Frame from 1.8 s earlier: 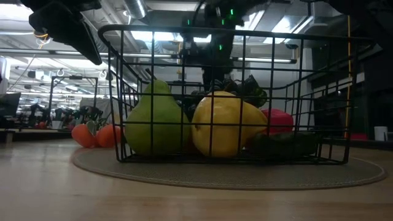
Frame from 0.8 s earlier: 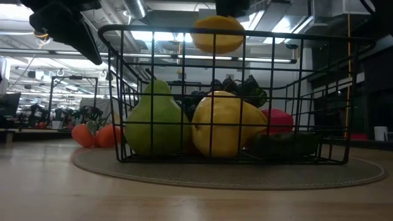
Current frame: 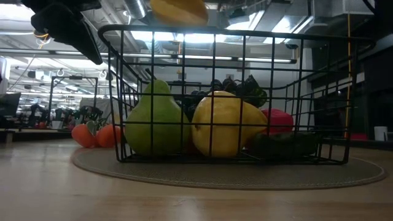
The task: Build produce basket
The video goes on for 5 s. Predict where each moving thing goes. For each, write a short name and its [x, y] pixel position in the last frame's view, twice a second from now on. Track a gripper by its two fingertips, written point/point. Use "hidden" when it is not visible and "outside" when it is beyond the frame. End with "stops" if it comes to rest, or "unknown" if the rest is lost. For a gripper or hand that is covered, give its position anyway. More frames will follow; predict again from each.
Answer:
yellow starfruit: [179, 9] [180, 12] [180, 13] [180, 13] [180, 17] [178, 35] [172, 69] [166, 103] [165, 109] stops
robot's left gripper: [103, 61]/[101, 61] [103, 61]/[101, 61] [103, 61]/[101, 61] [103, 61]/[101, 61] [103, 61]/[101, 61] [103, 61]/[101, 61] [103, 61]/[101, 61] [103, 61]/[101, 61] [84, 77]/[82, 75] [59, 115]/[55, 111] [122, 124]/[123, 124]
robot's right gripper: [184, 3]/[185, 6] [184, 9]/[185, 11] [184, 9]/[185, 11] [184, 9]/[185, 11] [185, 10]/[186, 12] [184, 18]/[186, 21] [184, 17]/[186, 21] [184, 17]/[186, 21] [187, 19]/[189, 23] [198, 25]/[199, 28] [199, 25]/[200, 28]

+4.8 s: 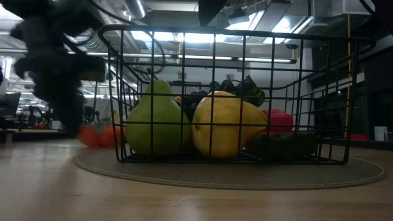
robot's left gripper: [75, 130]/[72, 128] [115, 110]/[115, 109] [94, 81]/[94, 80] [93, 79]/[93, 79] [89, 86]/[89, 86] stops
robot's right gripper: [199, 25]/[200, 28] [201, 26]/[202, 29] [201, 36]/[204, 35] [194, 59]/[198, 61] [166, 95]/[169, 97] [147, 112]/[151, 115] [146, 120]/[150, 122] [156, 119]/[160, 121] [170, 118]/[175, 120] [173, 120]/[178, 121] [170, 127]/[175, 128]

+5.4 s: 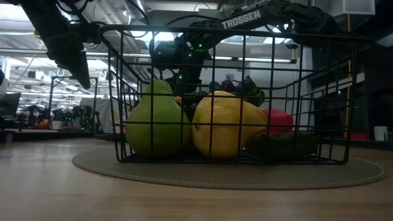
orange cluster with leaves: hidden hidden hidden [233, 34] [237, 12] hidden hidden [267, 83] [311, 103] stops
robot's right gripper: [170, 128]/[173, 129] [168, 113]/[168, 113] [188, 71]/[188, 71] [219, 41]/[219, 41] [225, 6]/[225, 6] outside outside outside outside outside [206, 14]/[211, 13]

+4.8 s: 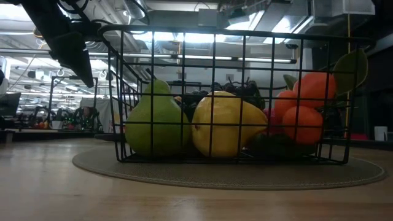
robot's right gripper: outside [191, 60]/[196, 59] [129, 114]/[134, 115] [126, 121]/[130, 121] [123, 120]/[131, 121] [133, 128]/[141, 128] [145, 137]/[154, 139] [125, 120]/[134, 122] [144, 129]/[155, 130] [146, 126]/[156, 127] [151, 129]/[162, 130]

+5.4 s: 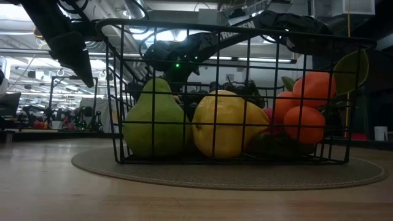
dark purple eggplant: hidden hidden hidden hidden hidden hidden [191, 64] [197, 31] [195, 9] [183, 4] [181, 2]
robot's right gripper: [136, 123]/[147, 126] [157, 127]/[169, 127] [153, 131]/[165, 132] [154, 131]/[166, 133] [157, 133]/[163, 133] [165, 109]/[170, 110] [197, 68]/[201, 69] [215, 26]/[218, 30] outside outside outside

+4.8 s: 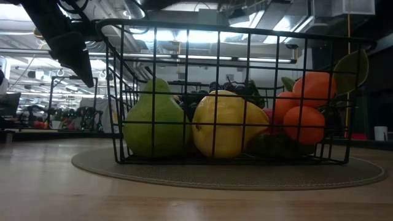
dark purple eggplant: [175, 0] [190, 4] [197, 7] [199, 8] [200, 9] [200, 8] [197, 21] [194, 76] [196, 81] stops
robot's right gripper: outside outside outside outside/[235, 3] outside/[231, 0] outside/[231, 0] outside/[225, 1] outside/[229, 4] outside outside/[191, 8] [193, 39]/[202, 42]

